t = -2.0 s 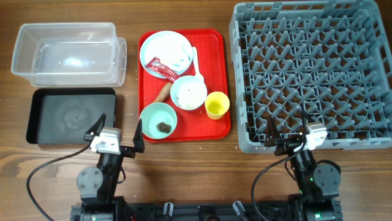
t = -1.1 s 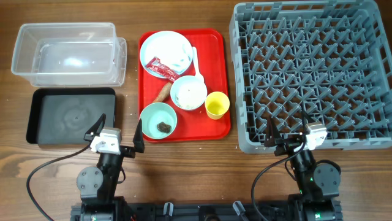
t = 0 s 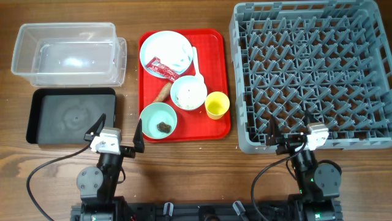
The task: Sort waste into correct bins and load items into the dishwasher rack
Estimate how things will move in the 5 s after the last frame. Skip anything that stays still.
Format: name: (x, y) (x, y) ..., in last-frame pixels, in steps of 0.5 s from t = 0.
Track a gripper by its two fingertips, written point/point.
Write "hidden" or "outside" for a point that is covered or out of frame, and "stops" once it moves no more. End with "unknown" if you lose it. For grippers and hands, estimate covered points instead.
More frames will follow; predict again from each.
crumpled white napkin: (176, 54) (176, 54) (176, 54) (176, 54) (174, 47) (175, 49) (176, 50) (173, 49) hidden (93, 56) (93, 56)
red wrapper: (163, 69) (163, 69) (163, 69) (163, 69) (171, 62) hidden hidden (159, 71) stops
robot's left gripper: (105, 114)/(139, 119) (103, 103)/(138, 111) (131, 36)/(162, 40) (157, 68)/(179, 58) (166, 62)/(166, 62) (169, 43)/(191, 57) (167, 54)/(182, 60) (171, 54)/(171, 54) (87, 52)/(87, 52) (90, 59)/(113, 48) (135, 67)/(159, 64)
robot's right gripper: (272, 115)/(304, 111) (273, 110)/(308, 100) (263, 80)/(296, 71) (246, 86)/(272, 79) stops

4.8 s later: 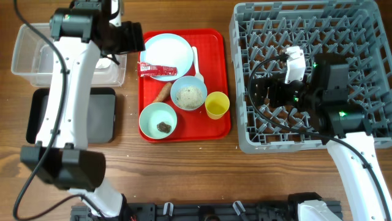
red wrapper: (157, 70) (157, 70) (157, 70) (153, 70) (130, 47) (89, 62) (89, 62) (89, 62) (89, 62) (89, 62) hidden
carrot: (162, 95) (162, 95) (162, 95) (162, 95) (162, 95) (162, 95) (162, 95) (162, 95) (162, 95) (161, 93) (122, 83)
robot's left gripper: (115, 48)/(142, 44) (152, 64)/(175, 67) (151, 59)/(165, 72) (161, 67)/(162, 68) (134, 38)/(134, 38) (79, 50)/(105, 38) (138, 67)/(161, 67) (147, 86)/(165, 91) (149, 90)/(167, 98) (162, 93)/(165, 94) (146, 63)/(151, 64)

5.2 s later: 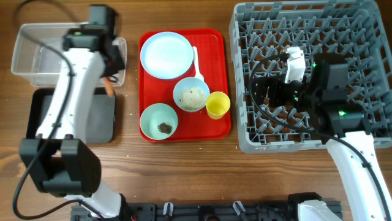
carrot: (107, 79) (77, 115) (83, 123) stops
green bowl: (159, 122) (159, 122) (159, 122) (159, 122) (158, 122) (151, 128) (110, 105) (66, 100) (106, 93) (144, 108) (158, 119)
brown food lump: (165, 128) (165, 128) (165, 128) (165, 128) (163, 128) (157, 134) (111, 111) (67, 113) hidden (59, 115) (59, 115)
robot's left gripper: (103, 70)/(108, 69) (69, 120)/(69, 113) (62, 116)/(66, 85) (158, 88)/(182, 93) (166, 119)/(178, 117) (168, 127)/(168, 127) (126, 98)/(126, 98) (65, 95)/(65, 95) (77, 90)/(77, 90) (171, 115)/(171, 115) (175, 105)/(187, 108)
robot's right gripper: (246, 82)/(272, 78) (243, 84)/(267, 83) (242, 83)/(266, 82) (241, 83)/(265, 83) (241, 84)/(265, 83) (241, 83)/(265, 83) (241, 83)/(265, 82) stops

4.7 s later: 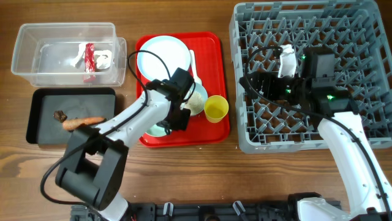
yellow cup: (216, 109) (216, 109) (216, 109) (216, 109) (217, 108) (204, 76) (205, 60) (212, 63) (227, 65) (245, 67) (261, 94)
robot's left gripper: (173, 125)/(177, 126) (186, 82)/(197, 86) (195, 86)/(205, 89) (200, 94)/(210, 96) (207, 104)/(209, 105) (190, 72)/(190, 72) (196, 63)/(196, 63) (200, 65)/(200, 65) (200, 66)/(200, 64) (192, 67)/(199, 64) (174, 70)/(187, 69)
robot's right gripper: (241, 80)/(265, 80) (241, 81)/(265, 80) (241, 80)/(265, 80) (241, 80)/(265, 79) (241, 80)/(265, 79) (233, 78)/(252, 70) (221, 78)/(222, 51) (213, 78)/(212, 57) (213, 77)/(211, 58) (240, 61)/(248, 61) (263, 93)/(284, 97)

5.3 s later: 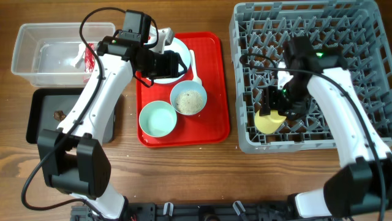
yellow cup: (269, 120) (265, 125) (263, 132) stops
light blue bowl: (189, 98) (189, 98) (189, 98) (189, 98) (184, 96) (157, 86) (93, 95) (94, 93) (82, 95) (77, 94) (79, 90)
white rice: (189, 102) (189, 102) (189, 102) (189, 102) (184, 101) (154, 91) (92, 98) (86, 98) (82, 107) (80, 111) (80, 111)
robot's left gripper: (172, 71)/(186, 70) (171, 72)/(186, 71) (186, 79)/(205, 82) (194, 99)/(207, 104) (199, 101)/(200, 101) (174, 86)/(174, 86) (109, 87)/(109, 87) (97, 82)/(97, 82) (81, 89)/(81, 89) (67, 87)/(67, 87) (64, 84)/(64, 84)
robot's right gripper: (262, 115)/(282, 117) (257, 118)/(279, 121) (257, 92)/(282, 95) (262, 81)/(287, 84) stops

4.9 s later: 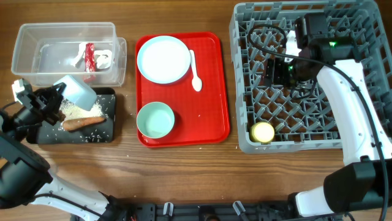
light blue bowl: (76, 92) (89, 82) (177, 41) hidden (200, 105) (200, 105) (200, 105) (200, 104) hidden hidden hidden
robot's left gripper: (65, 84)/(65, 84) (78, 75)/(78, 75) (179, 38)/(179, 38) (210, 98)/(210, 98) (210, 106)/(217, 108) (141, 69)/(149, 66) (79, 80)/(98, 62) (78, 84)/(100, 62) stops
robot's right gripper: (262, 80)/(287, 84) (262, 80)/(287, 84) (262, 80)/(287, 84) (262, 80)/(287, 84) (260, 76)/(284, 80) (205, 83)/(224, 82) (209, 94)/(215, 93) (210, 93)/(212, 92) (208, 96)/(216, 93) (218, 85)/(219, 85) outside

